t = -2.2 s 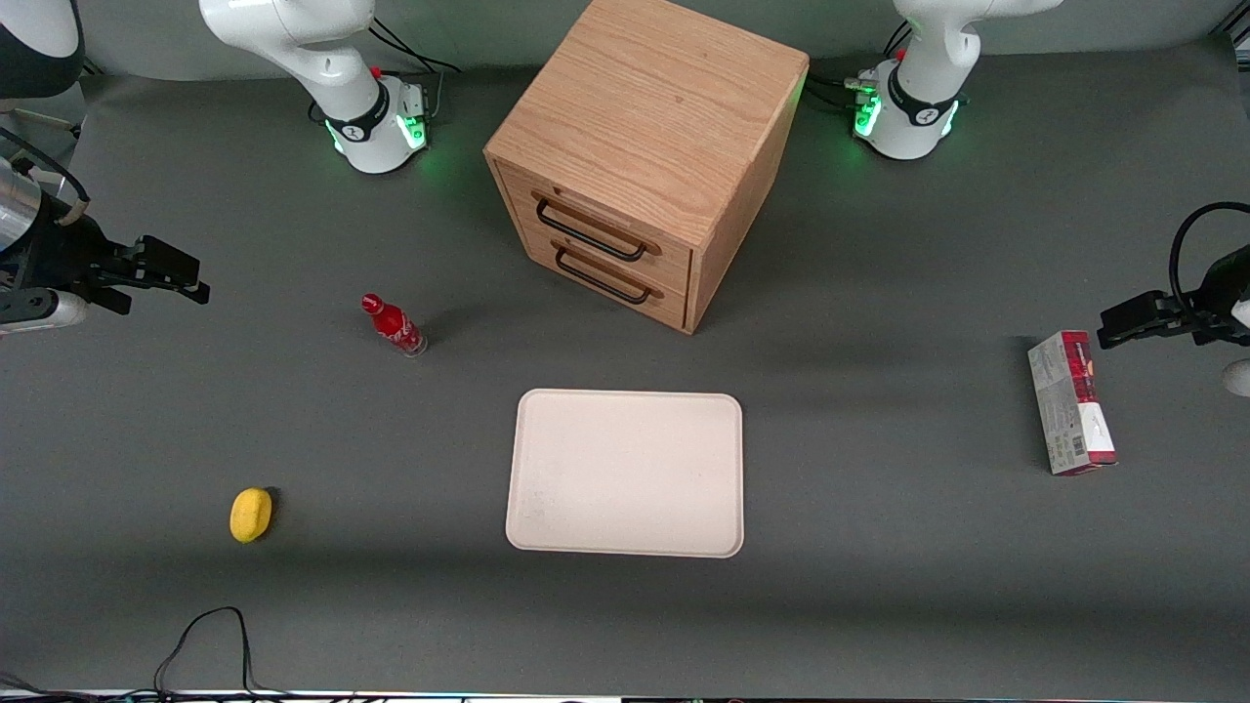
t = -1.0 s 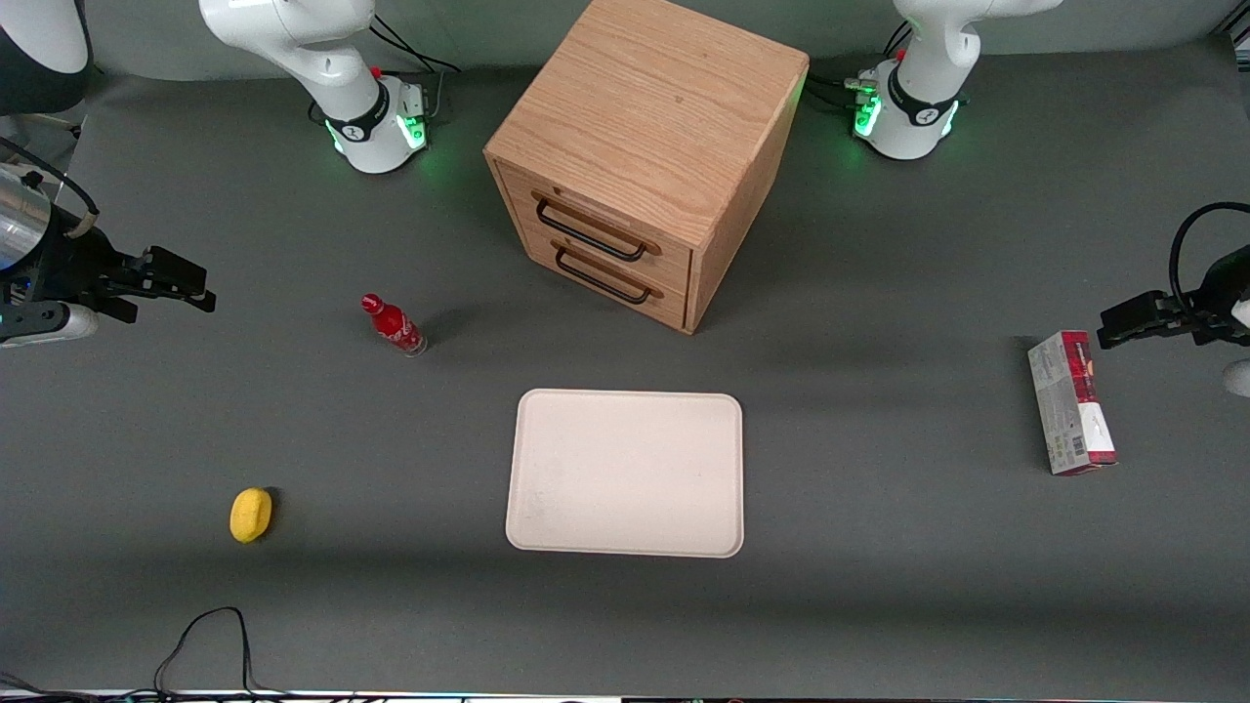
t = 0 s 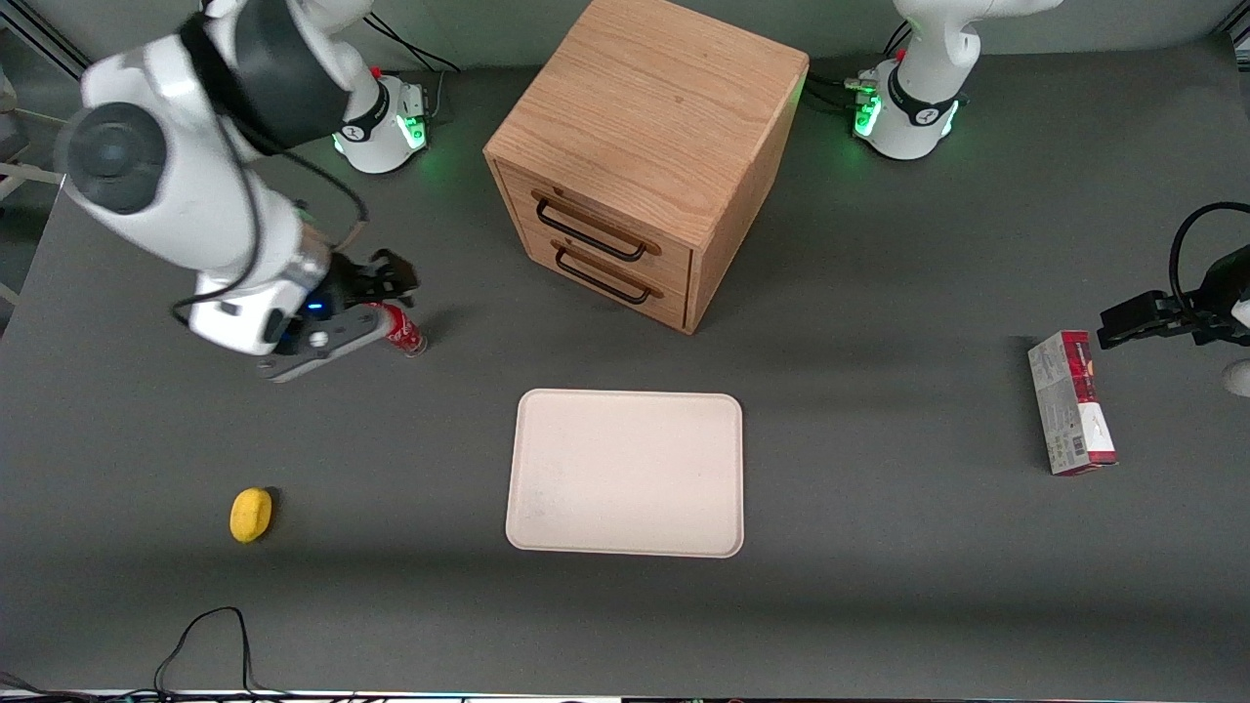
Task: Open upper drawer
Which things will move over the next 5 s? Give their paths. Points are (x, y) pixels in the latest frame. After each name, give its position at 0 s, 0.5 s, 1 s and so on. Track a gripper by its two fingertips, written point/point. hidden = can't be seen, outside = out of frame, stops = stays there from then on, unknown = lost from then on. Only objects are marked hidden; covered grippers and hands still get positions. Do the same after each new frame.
wooden upper drawer with black handle: (643, 143) (643, 143) (643, 143) (643, 143) (643, 143) (643, 143) (643, 143) (639, 150) (634, 157) (629, 165) (629, 168)
gripper: (341, 333)/(408, 302) (483, 290)/(535, 246) (533, 282)/(571, 230) (546, 284)/(582, 232) (551, 286)/(585, 235) (556, 286)/(590, 236) (557, 292)/(590, 242) (553, 301)/(586, 250) (535, 314)/(569, 263) (529, 314)/(563, 262) (532, 304)/(566, 253)

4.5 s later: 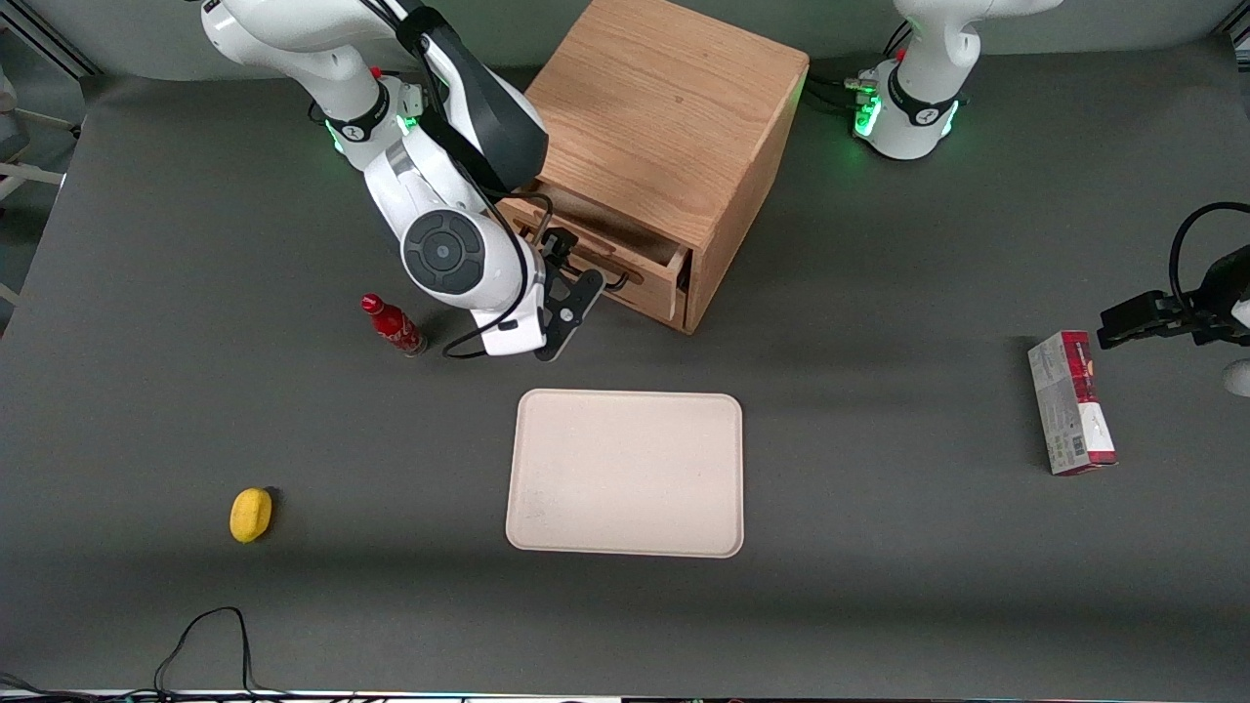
wooden upper drawer with black handle: (629, 166) (629, 168) (626, 172) (621, 179) (615, 190) (607, 203) (595, 223) (584, 242) (573, 260) (567, 272) (562, 280)
gripper: (529, 313)/(562, 262) (532, 304)/(566, 252) (534, 308)/(567, 257) (537, 325)/(571, 275) (530, 332)/(565, 283) (517, 349)/(552, 300) (510, 373)/(547, 325) (502, 391)/(538, 342) (487, 412)/(524, 364) (480, 424)/(518, 376) (471, 437)/(510, 389)

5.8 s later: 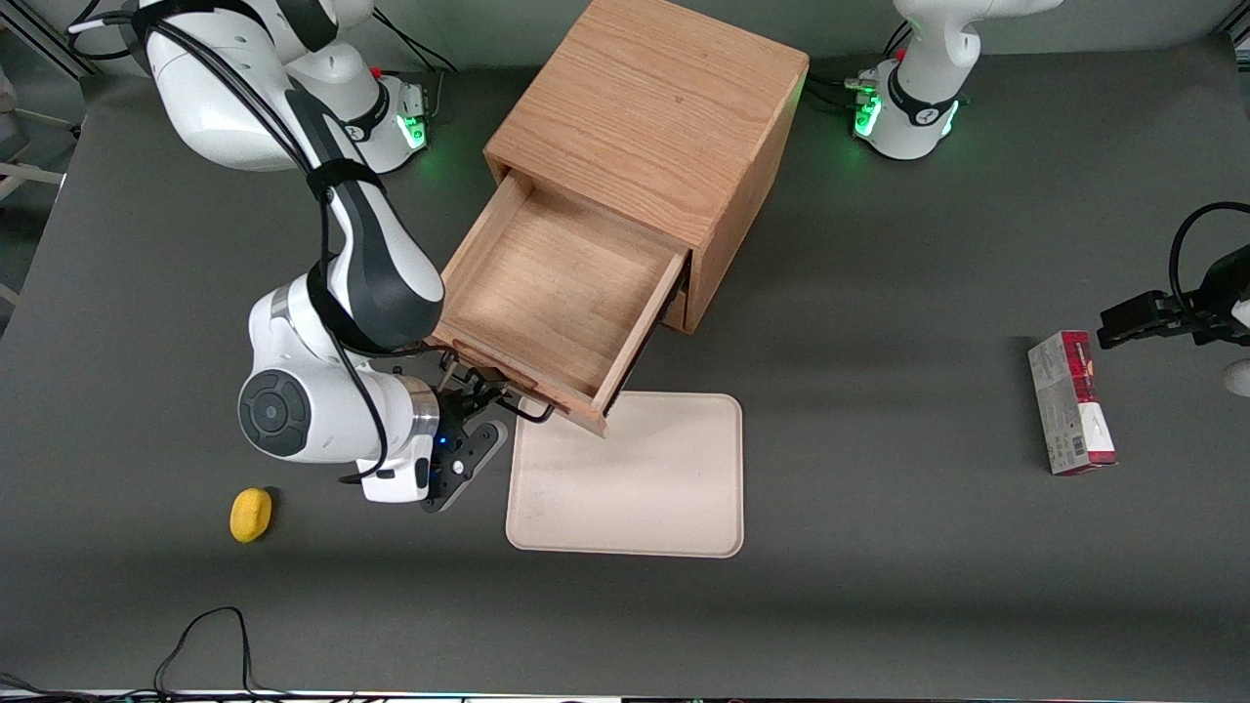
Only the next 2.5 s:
gripper: (465, 444)/(505, 396) (446, 429)/(485, 381) (339, 357)/(392, 312) (255, 323)/(321, 297) (233, 333)/(301, 311) (182, 305)/(251, 288)

